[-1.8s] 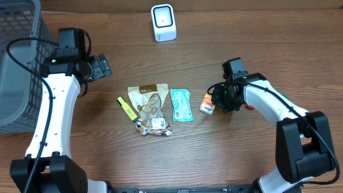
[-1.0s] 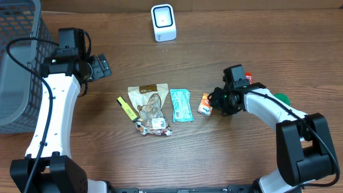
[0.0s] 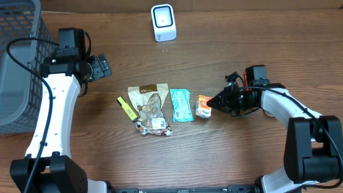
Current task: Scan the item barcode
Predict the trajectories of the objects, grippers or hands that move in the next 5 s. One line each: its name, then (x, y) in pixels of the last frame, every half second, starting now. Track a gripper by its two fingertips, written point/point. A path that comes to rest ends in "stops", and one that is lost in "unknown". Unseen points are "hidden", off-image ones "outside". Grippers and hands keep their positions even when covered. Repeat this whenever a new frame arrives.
small orange packet: (204, 106) (200, 102) (200, 102) (203, 102) (206, 100) (211, 68) (200, 14) (178, 3) hidden hidden hidden
robot's right gripper: (209, 105)/(209, 105) (203, 100)/(203, 100) (204, 100)/(204, 100) (206, 100)/(206, 100) (208, 98)/(208, 98) (218, 82)/(218, 82) outside outside (173, 9)/(173, 9) (164, 11)/(164, 11) (164, 15)/(164, 15)

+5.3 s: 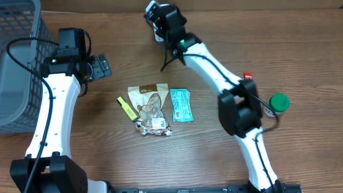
small orange packet: hidden (213, 74) (213, 75) (217, 81) (228, 90) (237, 96) (247, 102) (248, 101) hidden (248, 101) (248, 101)
robot's right gripper: (169, 16)/(169, 16) (222, 69)/(225, 68) (218, 69)/(229, 68) (215, 79)/(223, 78) (229, 96)/(240, 95) (227, 87)/(234, 87) (238, 101)/(245, 101) (214, 82)/(224, 82) (171, 93)/(184, 88) (195, 97)/(209, 95) (217, 108)/(231, 109)

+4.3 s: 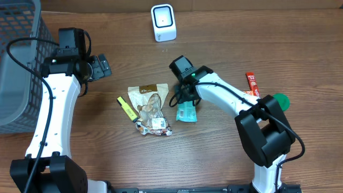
teal packet: (186, 106) hidden hidden hidden hidden (202, 102) stops
robot's left gripper: (75, 78)/(102, 68) (75, 78)/(102, 68) (75, 78)/(102, 68) (75, 78)/(102, 68) (75, 79)/(102, 69) (83, 75)/(109, 65) (158, 84)/(158, 84) (192, 100)/(192, 100) (186, 98)/(187, 98) (184, 98)/(187, 98) (186, 94)/(186, 94)
robot's right gripper: (181, 97)/(195, 93) (208, 95)/(223, 95) (209, 121)/(222, 121) (183, 117)/(198, 116) (201, 95)/(217, 95) (215, 98)/(230, 100) (210, 98)/(230, 100) (209, 99)/(225, 101) (208, 105)/(220, 106) stops

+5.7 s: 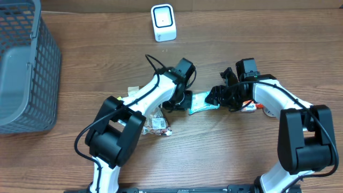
robot's left gripper: (182, 108)/(182, 108) (195, 100)/(195, 100) (195, 105)/(195, 105) (195, 105)/(195, 105) (195, 105)/(195, 105) (182, 99)/(182, 99) (124, 65)/(125, 65) (75, 69)/(97, 61) stops
robot's right gripper: (207, 101)/(219, 103) (207, 101)/(219, 103) (207, 101)/(217, 102) (212, 99)/(221, 101) (210, 101)/(214, 103) (211, 102)/(213, 103) (212, 103)/(213, 103) (212, 102)/(213, 103) (215, 76)/(216, 76) (199, 17)/(200, 17) (189, 8)/(189, 7)

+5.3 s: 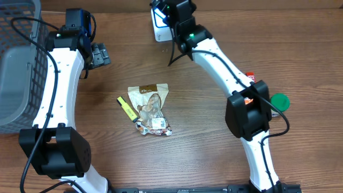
teal packet: hidden hidden (164, 17) hidden (209, 63) (220, 93) (217, 98) (219, 99) (222, 100) (224, 100) (225, 99)
robot's right gripper: (177, 1)/(178, 0) (172, 11)/(172, 11) (167, 24)/(167, 23) (170, 16)/(170, 16) (216, 63)/(216, 63) (227, 87)/(228, 87) (218, 78)/(228, 78) (197, 86)/(204, 87) (207, 100)/(215, 101) (207, 82)/(221, 85) (206, 82)/(222, 84)

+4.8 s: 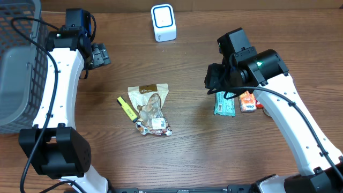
beige and brown snack pouch: (150, 109) (150, 109) (150, 109) (150, 109) (150, 109) (150, 109) (153, 108) (169, 100) (176, 100) (180, 98) (180, 96)
robot's right gripper: (206, 82)/(222, 84) (206, 81)/(222, 84) (185, 75)/(201, 76) (155, 91)/(169, 89) (154, 101)/(170, 97) (150, 97)/(167, 93) (158, 99)/(176, 95) (185, 96)/(200, 97) (186, 90)/(201, 94) (187, 100)/(189, 101) (178, 113)/(179, 114)

